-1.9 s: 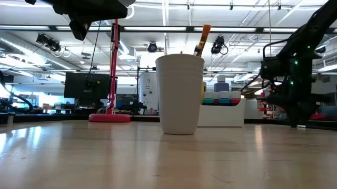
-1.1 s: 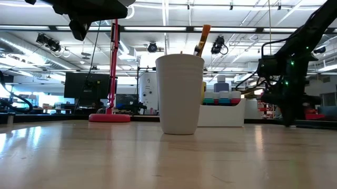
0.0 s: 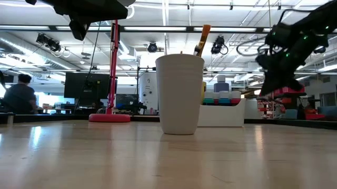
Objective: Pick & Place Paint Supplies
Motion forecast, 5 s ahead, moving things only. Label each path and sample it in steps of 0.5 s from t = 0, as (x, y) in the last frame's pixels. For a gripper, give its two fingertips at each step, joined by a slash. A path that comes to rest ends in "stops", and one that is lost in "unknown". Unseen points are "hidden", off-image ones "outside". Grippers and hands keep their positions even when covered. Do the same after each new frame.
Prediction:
thin dark paintbrush: (274, 102) (262, 44) hidden (210, 1) (187, 42) (185, 75) (183, 89) stops
robot's left gripper: (126, 15)/(127, 12) (127, 15)/(127, 12) (127, 16)/(127, 13) (127, 16)/(127, 14) (127, 16)/(127, 14) (127, 16)/(127, 14) (127, 16)/(127, 14) outside outside outside (79, 12)/(78, 11)
robot's right gripper: (261, 98)/(261, 98) (246, 38)/(246, 38) outside outside (185, 18)/(185, 18) (184, 25)/(183, 28) (188, 2)/(186, 10) (212, 7)/(210, 10) outside outside (297, 5)/(296, 6)

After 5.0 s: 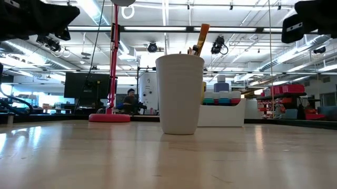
robot's left gripper: (79, 12)/(78, 11) (82, 21)/(80, 20) stops
robot's right gripper: (297, 5)/(296, 6) (302, 4)/(302, 4) (301, 2)/(300, 2) (293, 27)/(292, 27) (282, 38)/(281, 38) stops

